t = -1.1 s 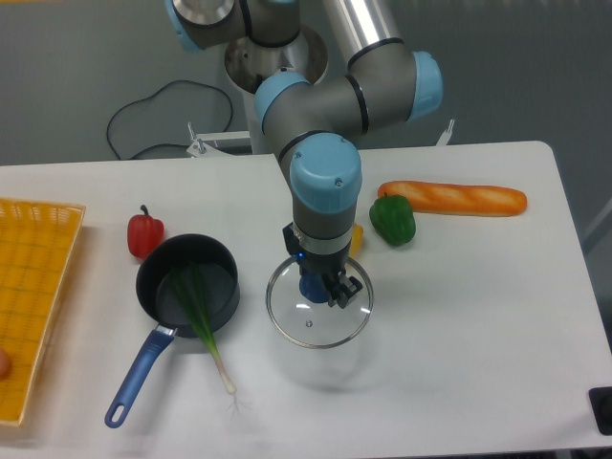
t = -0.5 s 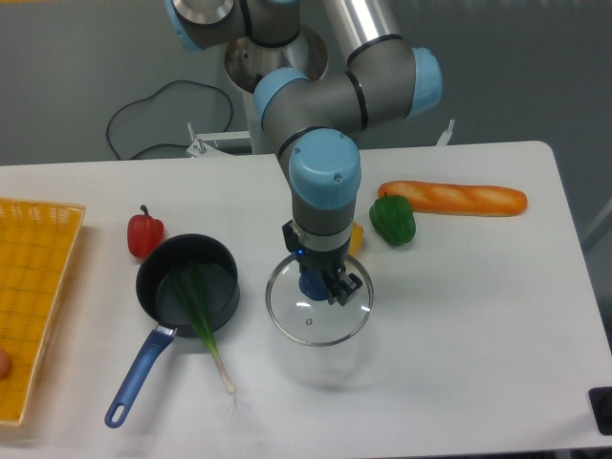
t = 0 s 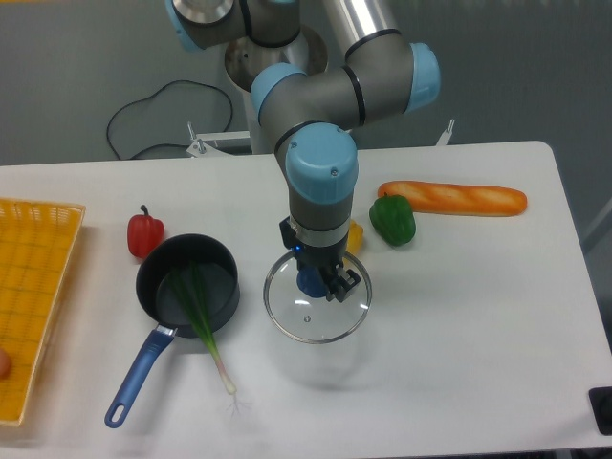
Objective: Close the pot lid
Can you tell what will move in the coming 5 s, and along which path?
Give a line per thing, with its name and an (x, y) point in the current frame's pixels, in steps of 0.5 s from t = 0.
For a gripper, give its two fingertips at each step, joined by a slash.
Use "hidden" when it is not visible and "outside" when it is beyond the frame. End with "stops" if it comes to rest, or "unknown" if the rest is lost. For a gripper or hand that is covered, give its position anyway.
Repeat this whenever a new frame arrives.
glass lid with blue knob: (318, 296) (307, 291) (285, 286) (264, 283) (243, 281) (222, 281) (205, 283) (198, 280) (193, 278) (188, 277) (185, 277)
gripper: (327, 291)/(311, 276) (316, 287)/(301, 272) (290, 281)/(275, 266) (267, 279)/(251, 264) (251, 276)/(233, 264) (224, 274)/(206, 263) (207, 277)/(189, 267) (205, 274)/(188, 264) (200, 271)/(182, 262) (194, 271)/(176, 261) (190, 271)/(172, 262)

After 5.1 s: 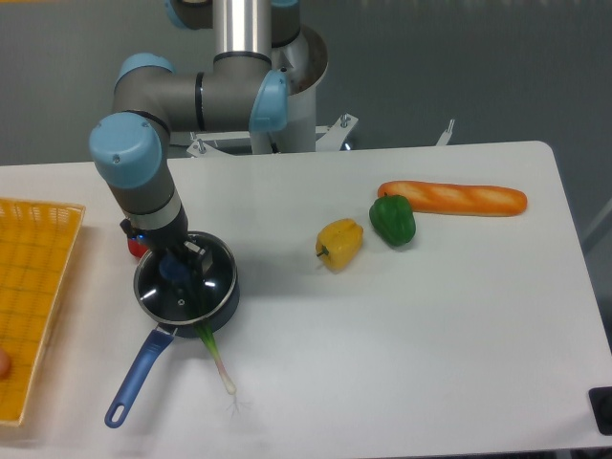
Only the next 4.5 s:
gripper: (190, 272)/(172, 262) (190, 272)/(171, 262) (191, 272)/(170, 261) (195, 274)/(166, 259) (197, 275)/(163, 257) (201, 278)/(162, 257) (216, 288)/(173, 262) (262, 288)/(223, 255) (340, 270)/(305, 233) (419, 250)/(386, 211)

